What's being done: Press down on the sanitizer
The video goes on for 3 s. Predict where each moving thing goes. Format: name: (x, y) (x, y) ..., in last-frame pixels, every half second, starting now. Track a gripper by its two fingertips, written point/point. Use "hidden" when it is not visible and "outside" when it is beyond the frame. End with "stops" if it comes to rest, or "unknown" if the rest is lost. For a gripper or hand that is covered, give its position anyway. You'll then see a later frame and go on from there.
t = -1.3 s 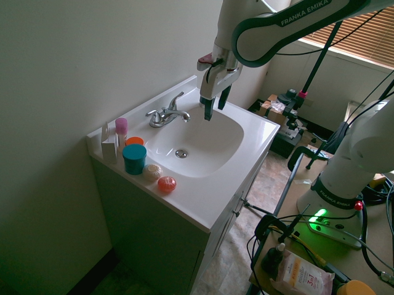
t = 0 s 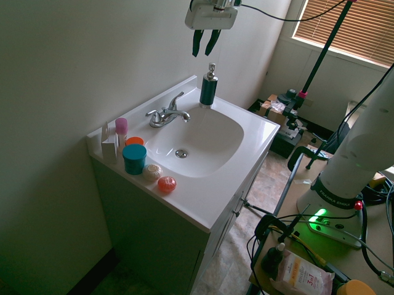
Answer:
robot gripper: (195, 57)/(207, 55) (206, 59)/(212, 59) (214, 62)/(216, 62) (213, 65)/(216, 66) (213, 67)/(215, 68) (211, 64)/(214, 65) (208, 70)/(211, 70)

